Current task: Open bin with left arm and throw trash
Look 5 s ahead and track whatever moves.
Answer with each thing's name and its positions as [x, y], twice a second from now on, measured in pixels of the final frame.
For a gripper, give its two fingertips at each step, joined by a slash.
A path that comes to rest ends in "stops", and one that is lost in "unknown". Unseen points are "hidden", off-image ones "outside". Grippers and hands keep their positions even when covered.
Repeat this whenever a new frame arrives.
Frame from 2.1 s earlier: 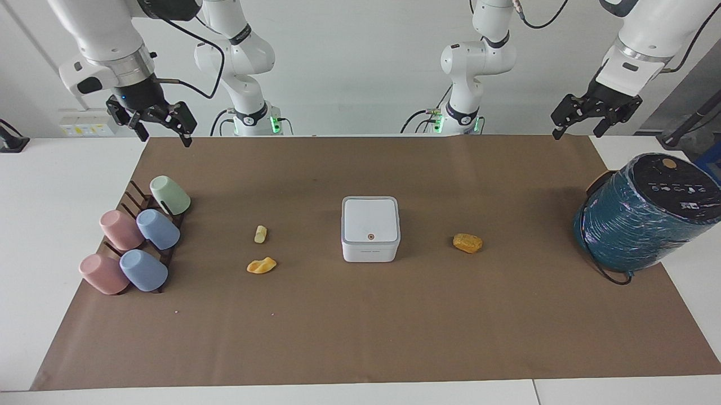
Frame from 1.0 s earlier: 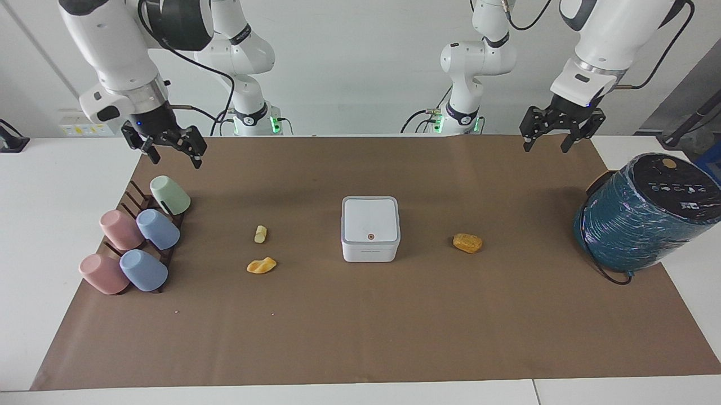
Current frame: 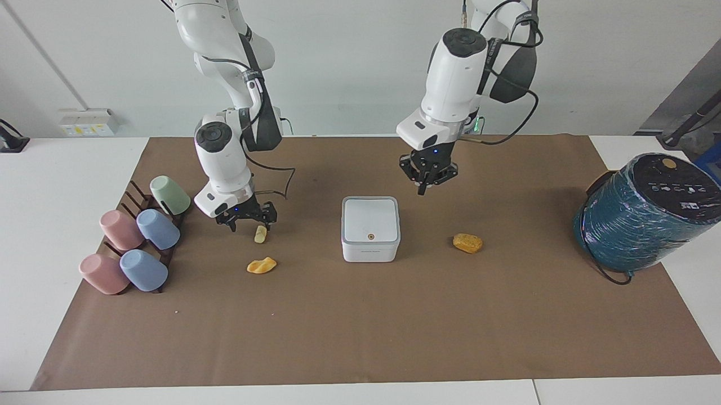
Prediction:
small pale yellow scrap: [260, 234] [259, 234] [257, 234] [250, 227] [238, 199] [244, 178] [287, 191] [342, 209] [364, 223] [375, 232] [380, 233]
left gripper: [233, 231]/[268, 230] [239, 232]/[268, 231] [248, 233]/[263, 232] [247, 223]/[255, 223] [235, 194]/[244, 196] [241, 172]/[251, 175] [284, 185]/[294, 187] [339, 203]/[349, 205] [359, 213]/[372, 215] [343, 216]/[370, 216] [300, 227]/[334, 230]
right gripper: [419, 194]/[424, 194] [389, 213]/[394, 213] [373, 230]/[377, 230] [366, 237]/[371, 237] [369, 234]/[374, 234] [383, 210]/[387, 210] [416, 184]/[421, 184] [453, 189]/[466, 189] [465, 219]/[496, 217] [458, 241]/[492, 240] [454, 246]/[487, 244]

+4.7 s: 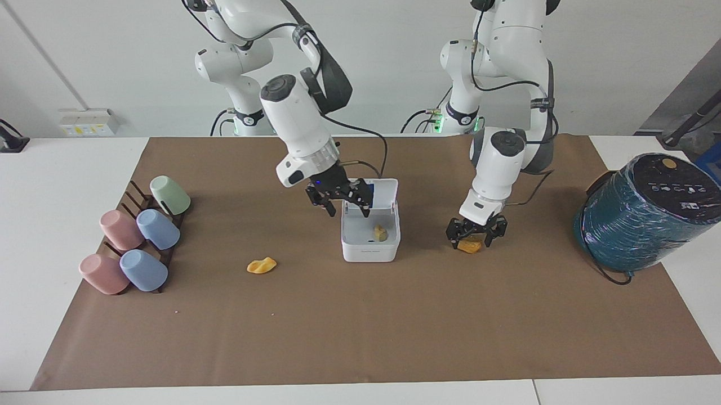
flat yellow peel scrap: [261, 266] [261, 266] [261, 266] [257, 266] [252, 267] [246, 251] [302, 224] [349, 217] [375, 228] [378, 231] [368, 237]
orange-brown lump: [469, 243] [471, 241] [468, 235] [416, 218] [383, 207] [354, 236] stops
left gripper: [332, 216]/[367, 216] [282, 233]/[316, 237] [245, 247]/[277, 257] [253, 258]/[270, 263] [258, 260]/[264, 262] [254, 243]/[259, 246] [309, 215]/[314, 219] [356, 209]/[361, 212] [379, 219]/[386, 223] [380, 220]/[391, 222] [327, 218]/[354, 227]
right gripper: [454, 247]/[488, 246] [455, 245]/[487, 243] [451, 238]/[482, 234] [398, 221]/[431, 216] [364, 209]/[399, 208] [365, 207]/[400, 208] [421, 196]/[457, 195] [478, 183]/[516, 181] [522, 167]/[562, 166] [533, 154]/[575, 153] [529, 152]/[571, 150]

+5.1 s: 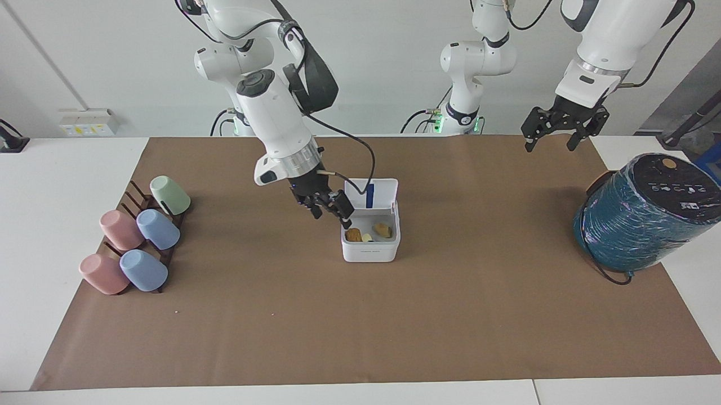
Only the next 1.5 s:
left gripper: [318, 217]/[347, 228] [208, 213]/[248, 220] [150, 165]/[190, 171] [139, 137]/[181, 143]
right gripper: [528, 152]/[570, 150] [542, 151]/[583, 149] stops

